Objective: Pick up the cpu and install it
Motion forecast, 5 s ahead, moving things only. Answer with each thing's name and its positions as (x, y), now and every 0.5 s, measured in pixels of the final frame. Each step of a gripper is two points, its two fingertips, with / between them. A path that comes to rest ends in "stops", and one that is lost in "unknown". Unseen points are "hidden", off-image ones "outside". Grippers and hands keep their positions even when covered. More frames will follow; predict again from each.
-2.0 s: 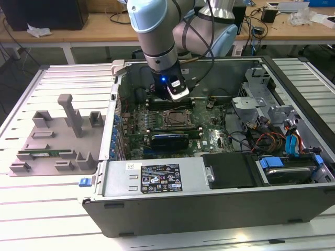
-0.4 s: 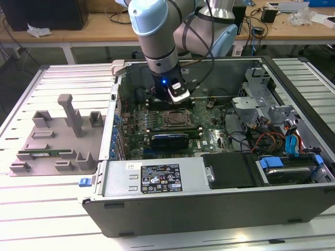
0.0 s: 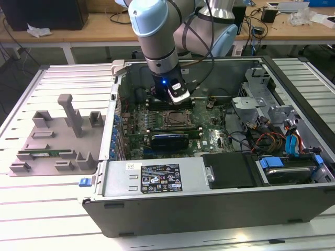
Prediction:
gripper: (178, 108)/(177, 108) (178, 109)/(178, 109) (178, 109)/(178, 109) (178, 108)/(178, 108) (178, 107)/(178, 107) (178, 107)/(178, 107) (179, 110)/(178, 110) (178, 113)/(178, 113) (178, 116)/(178, 116) stops

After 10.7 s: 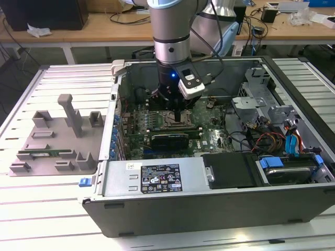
gripper: (178, 121)/(178, 121) (178, 124)/(178, 124) (178, 123)/(178, 123) (178, 122)/(178, 122) (178, 123)/(177, 123) (177, 124)/(177, 124) (175, 124)/(174, 124) (173, 125)/(173, 125) (172, 125)/(171, 125) (168, 126)/(168, 126) (168, 127)/(168, 127)

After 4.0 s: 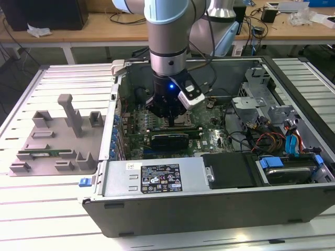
gripper: (172, 125)/(171, 125) (168, 126)/(168, 126) (168, 127)/(168, 127) (168, 126)/(168, 126) (168, 127)/(168, 127) (167, 127)/(167, 127) (165, 127)/(165, 127) stops

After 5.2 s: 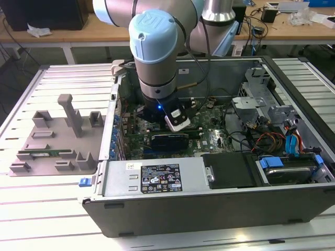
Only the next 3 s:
gripper: (164, 126)/(163, 126) (163, 126)/(163, 126) (163, 125)/(163, 125) (164, 122)/(163, 122) (166, 123)/(166, 123) (173, 121)/(173, 121) (178, 117)/(178, 117)

